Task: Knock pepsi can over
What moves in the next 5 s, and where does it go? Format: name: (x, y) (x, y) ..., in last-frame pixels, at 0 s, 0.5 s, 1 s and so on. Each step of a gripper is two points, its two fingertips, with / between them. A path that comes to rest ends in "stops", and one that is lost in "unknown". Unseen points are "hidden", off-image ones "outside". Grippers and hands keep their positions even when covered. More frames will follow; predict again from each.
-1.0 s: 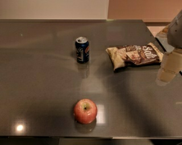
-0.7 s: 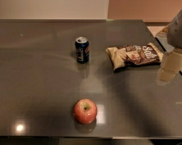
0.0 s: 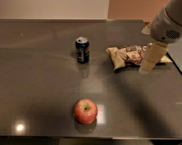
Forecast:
blue pepsi can: (82, 50) (82, 50) (82, 50) (82, 50) (82, 50) (82, 50) (82, 50) (83, 50) (83, 51) (85, 50) (89, 52)
robot gripper: (143, 72)/(144, 31) (125, 64)/(130, 29) (109, 56)/(119, 26) (95, 53)/(108, 26) (83, 54)/(97, 28) (76, 55)/(88, 31) (74, 55)/(84, 35) (73, 54)/(80, 38) (73, 50)/(77, 40) (76, 49)/(78, 39) (80, 54)/(80, 43)

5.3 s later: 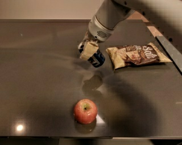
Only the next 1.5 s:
blue pepsi can: (92, 54) (93, 60) (93, 64) (88, 64)
robot gripper: (82, 57)/(81, 46) (85, 65)/(82, 52) (86, 70)/(83, 56) (88, 77)/(83, 51)

